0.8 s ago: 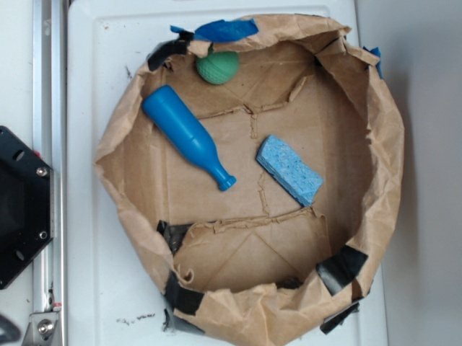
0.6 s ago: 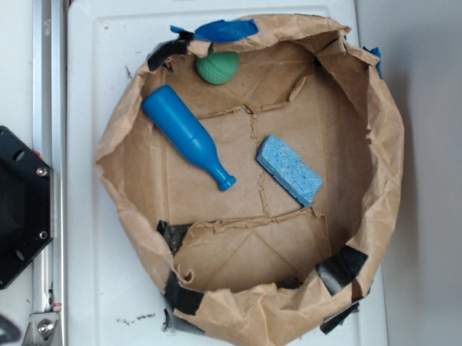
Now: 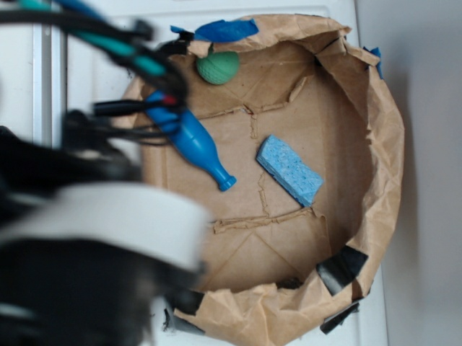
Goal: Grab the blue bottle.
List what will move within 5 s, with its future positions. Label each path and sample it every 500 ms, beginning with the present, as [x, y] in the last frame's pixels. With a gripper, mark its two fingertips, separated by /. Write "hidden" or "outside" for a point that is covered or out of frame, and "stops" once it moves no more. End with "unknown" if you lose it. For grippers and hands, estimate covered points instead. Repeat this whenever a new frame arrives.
blue plastic bottle: [186, 134] [186, 134] [186, 134] [186, 134] [186, 134] [186, 134] [186, 134] [186, 134] [186, 134] [192, 135] [199, 136]
black robot gripper: [51, 252]/[51, 191] [128, 253]/[131, 193] [229, 202]/[247, 146] [330, 151]/[363, 99] [291, 133]/[327, 89] [233, 134]/[269, 93] [193, 131]/[230, 94] [168, 139]/[205, 108] [177, 141]/[202, 120] [183, 142]/[208, 120] [190, 143]/[213, 121]

